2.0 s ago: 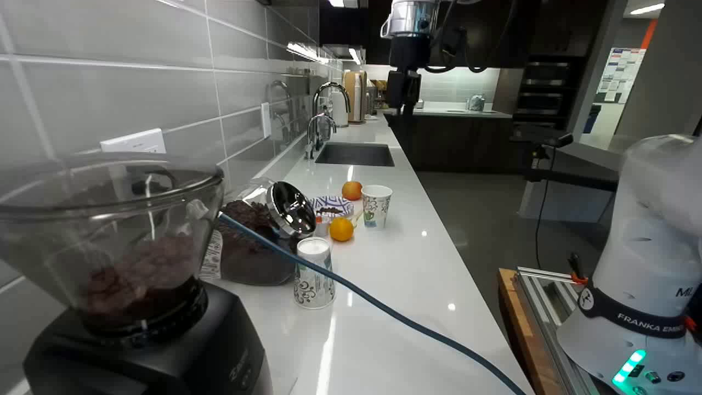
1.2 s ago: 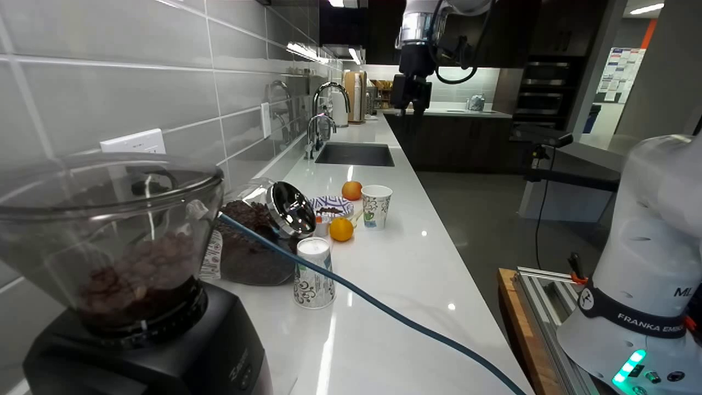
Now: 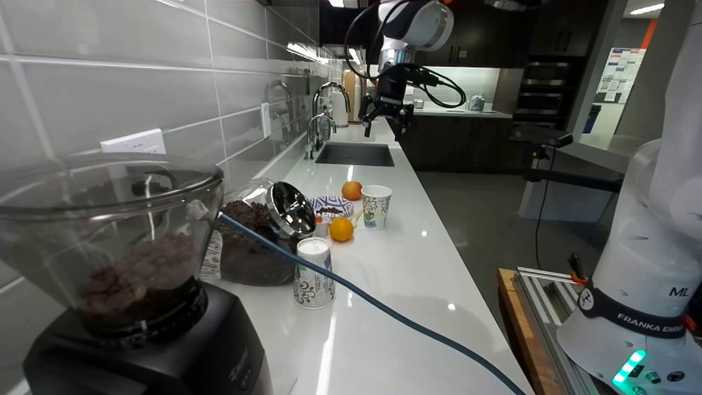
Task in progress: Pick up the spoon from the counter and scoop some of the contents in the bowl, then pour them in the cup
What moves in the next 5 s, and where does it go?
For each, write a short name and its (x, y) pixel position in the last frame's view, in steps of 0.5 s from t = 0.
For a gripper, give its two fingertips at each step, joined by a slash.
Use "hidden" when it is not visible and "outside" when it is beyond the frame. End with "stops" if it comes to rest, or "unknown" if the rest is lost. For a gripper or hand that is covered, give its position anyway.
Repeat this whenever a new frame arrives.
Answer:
gripper: (397, 141)/(369, 137) (384, 160)/(355, 155) (388, 178)/(361, 173) (386, 187)/(360, 183) (384, 195)/(360, 192) (380, 204)/(362, 200) (370, 211)/(355, 208) (366, 215)/(354, 212) stops

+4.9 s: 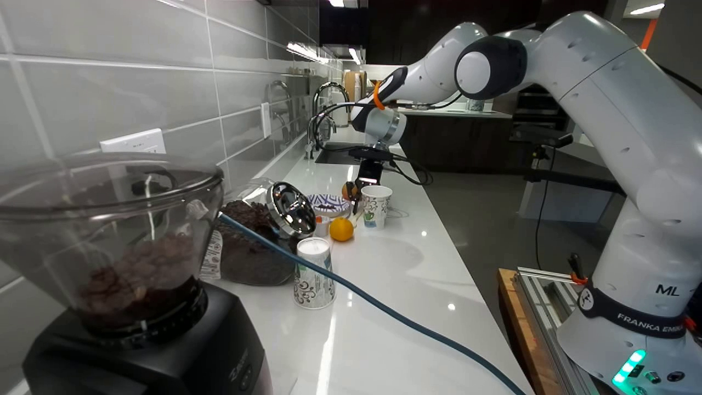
cream plastic spoon: (362, 213) (362, 213) (362, 213) (362, 214) (369, 212) (379, 200) (365, 182) (355, 174) (344, 177) (335, 183) (329, 190)
gripper: (368, 216)/(357, 214) (371, 215)/(360, 214) (371, 215)/(361, 214) (366, 214)/(362, 213) (375, 211)/(372, 210) (387, 198)/(384, 198) (377, 175)/(375, 174) (364, 168)/(361, 166) (356, 172)/(354, 170) (345, 178)/(342, 176) (339, 185)/(336, 183)

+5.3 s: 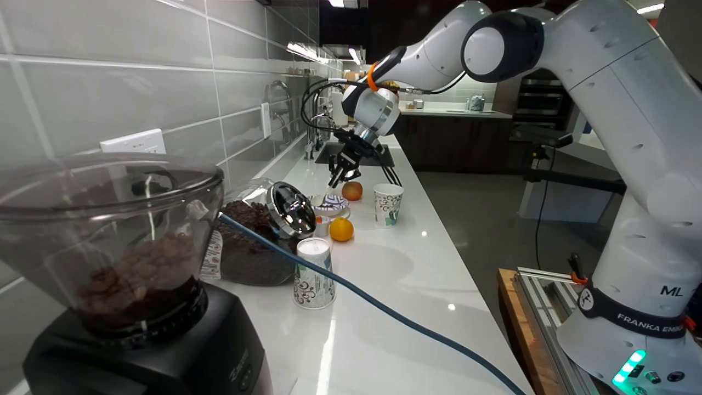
cream plastic spoon: (326, 194) (322, 198) (322, 198) (320, 196) (318, 195) (318, 198) (319, 200) (320, 203) (325, 204) (332, 205) (341, 208)
blue and white patterned bowl: (325, 206) (323, 206) (325, 207) (324, 207) (324, 206) (324, 207) (324, 207) (324, 207) (329, 208) (335, 210) (343, 212)
gripper: (334, 187)/(332, 186) (329, 192)/(326, 190) (331, 193)/(328, 192) (329, 186)/(326, 185) (327, 187)/(324, 185) (327, 190)/(324, 188) (327, 192)/(324, 190) (326, 195)/(323, 194) (327, 197)/(324, 196) (335, 197)/(332, 197) (343, 199)/(340, 199)

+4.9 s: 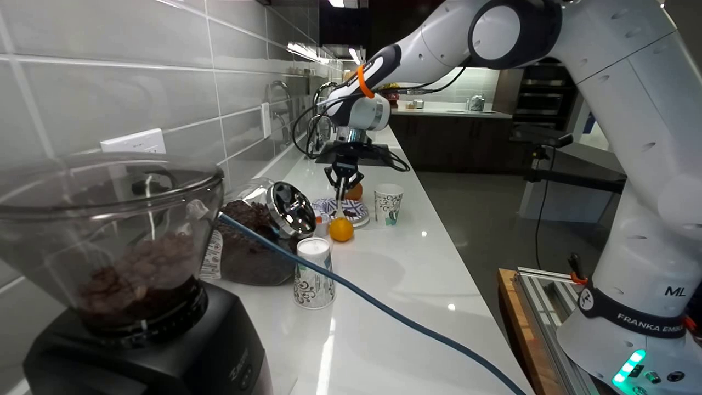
cream plastic spoon: (340, 207) (350, 208) (352, 197) (353, 185) (363, 181) (371, 180) (376, 182) (378, 186) (383, 185) (384, 181) (384, 177)
gripper: (342, 199)/(339, 198) (352, 200)/(349, 200) (359, 193)/(355, 193) (358, 179)/(355, 178) (366, 176)/(363, 174) (381, 172)/(377, 171) (381, 176)/(377, 175) (381, 180)/(378, 178) (385, 176)/(382, 175) (381, 169)/(377, 168) (380, 169)/(377, 168)

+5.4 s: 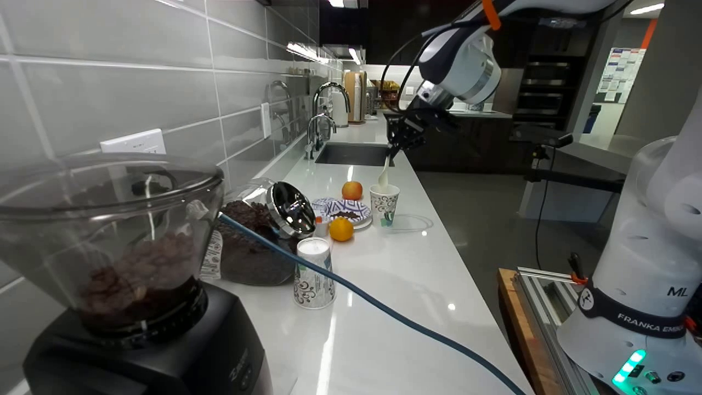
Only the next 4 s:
cream plastic spoon: (385, 173) (395, 151) (396, 153) (394, 158) (383, 173) (377, 189) (378, 196) hidden hidden
gripper: (390, 156)/(387, 155) (404, 139)/(401, 137) (403, 147)/(400, 144) (406, 153)/(403, 151) (395, 169)/(393, 167) (386, 187)/(384, 185) (384, 198)/(381, 196) (402, 176)/(387, 169) (418, 137)/(391, 131)

